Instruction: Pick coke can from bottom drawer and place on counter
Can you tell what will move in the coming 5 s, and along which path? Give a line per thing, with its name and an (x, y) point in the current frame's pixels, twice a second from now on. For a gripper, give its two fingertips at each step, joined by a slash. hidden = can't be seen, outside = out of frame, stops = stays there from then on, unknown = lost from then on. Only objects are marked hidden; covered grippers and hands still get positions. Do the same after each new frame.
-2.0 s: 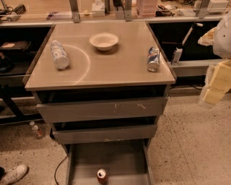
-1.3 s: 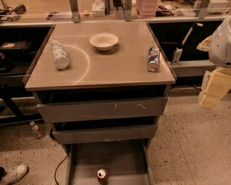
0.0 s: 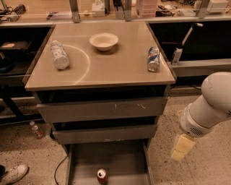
robot gripper: (179, 113)/(174, 159) (165, 128)/(160, 171) (153, 137)/(150, 177) (147, 141)/(144, 179) (145, 141)/(141, 178) (140, 140)/(135, 175) (137, 141)/(132, 175) (132, 145)/(129, 178) (127, 150)/(125, 181) (124, 155)/(121, 184) (121, 155)/(116, 184)

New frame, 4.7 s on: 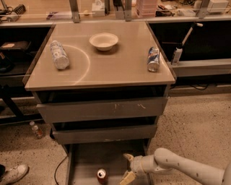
robot gripper: (124, 155)/(121, 184) (119, 155)/(114, 184) (115, 156)/(108, 184) (111, 157)/(104, 184) (108, 157)/(101, 184) (108, 157)/(101, 184) (106, 158)/(100, 184) (103, 159)/(100, 184) (102, 158)/(100, 184) (101, 158)/(100, 184) (100, 159)/(99, 184)

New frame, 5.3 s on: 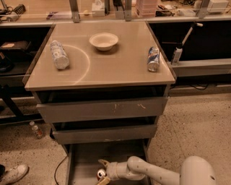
red coke can: (102, 176) (102, 176) (102, 176) (101, 175) (101, 172) (100, 169) (100, 166) (98, 162) (96, 156) (94, 150) (93, 144)
robot gripper: (99, 160)/(97, 184) (96, 165)/(95, 181) (96, 168)/(95, 179) (95, 167)/(94, 177) (95, 163)/(92, 173) (94, 159)/(90, 169) (94, 156)/(90, 166) (92, 152)/(87, 163) (89, 145)/(85, 157) (86, 139)/(82, 151) (84, 132)/(80, 145)

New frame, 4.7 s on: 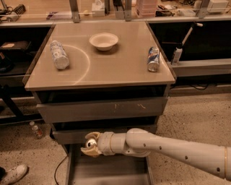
red coke can: (93, 148) (92, 141) (91, 135) (90, 130) (88, 124) (88, 115) (91, 99) (95, 81) (99, 65) (98, 59) (97, 53)
robot gripper: (86, 137)/(81, 149) (84, 130)/(79, 143) (82, 123)/(77, 137) (80, 118)/(75, 132) (78, 112)/(73, 127) (77, 102)/(71, 119) (79, 85)/(73, 103) (84, 66)/(77, 84) (88, 49)/(82, 68) (88, 44)/(82, 59) (88, 39)/(82, 51)

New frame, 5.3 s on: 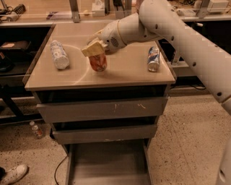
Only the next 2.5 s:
red coke can: (97, 55) (98, 59) stops
robot gripper: (89, 41)/(82, 52) (90, 44)/(84, 54) (89, 44)/(84, 55) (90, 43)/(84, 55) (91, 41)/(84, 57) (92, 39)/(84, 58)

